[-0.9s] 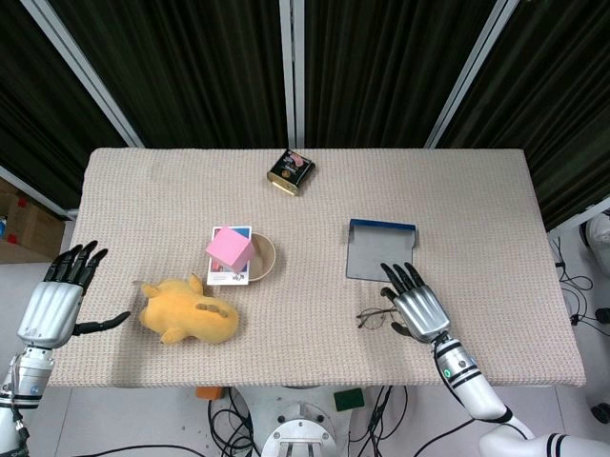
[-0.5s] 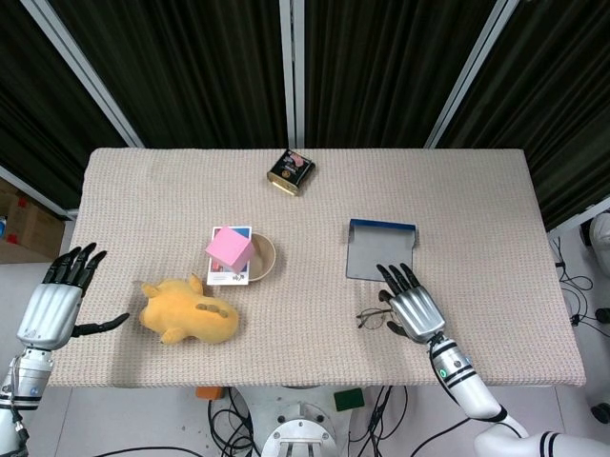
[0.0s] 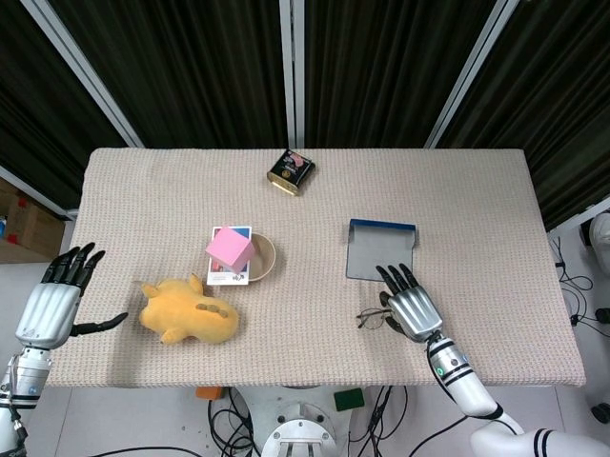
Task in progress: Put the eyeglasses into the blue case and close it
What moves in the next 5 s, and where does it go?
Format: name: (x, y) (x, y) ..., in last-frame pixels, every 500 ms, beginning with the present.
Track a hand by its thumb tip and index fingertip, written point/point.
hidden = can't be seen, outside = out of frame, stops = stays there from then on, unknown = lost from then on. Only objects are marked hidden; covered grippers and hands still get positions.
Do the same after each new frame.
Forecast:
thin-framed eyeglasses: (384, 318) (384, 318) (382, 311) (375, 277) (375, 241) (375, 242) (376, 239) stops
left robot hand: (128, 313)/(105, 251) (126, 314)/(103, 251) (124, 314)/(100, 251) (118, 313)/(93, 250) stops
right robot hand: (386, 318)/(383, 303) (384, 314)/(384, 306) (382, 307)/(383, 300) (377, 277)/(380, 270) (377, 241)/(379, 233) (377, 241)/(379, 232) (377, 239)/(379, 230) (380, 242)/(377, 207) (385, 274)/(376, 231) (385, 288)/(377, 251) (384, 288)/(377, 257)

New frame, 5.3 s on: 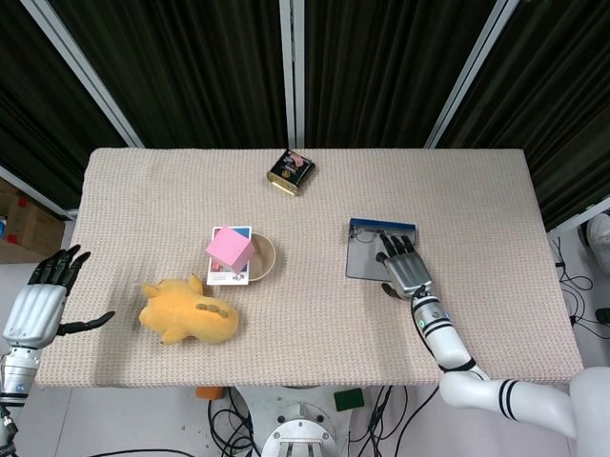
thin-framed eyeglasses: (377, 234) (377, 233) (375, 227) (375, 226) (375, 226) (376, 228) (380, 242) (393, 268) (384, 250) (382, 238) hidden
blue glasses case: (380, 250) (380, 247) (378, 237) (378, 232) (379, 235) (380, 235) (383, 245) (396, 270) (386, 250) (384, 238) (383, 234)
right robot hand: (382, 285)/(377, 257) (382, 278)/(377, 255) (380, 265)/(377, 249) (380, 255)/(377, 239) (380, 260)/(378, 244) (381, 258)/(381, 246) (388, 263)/(390, 253) (407, 287)/(410, 277) (395, 259)/(394, 245) (392, 247)/(391, 229) (396, 234)/(383, 183)

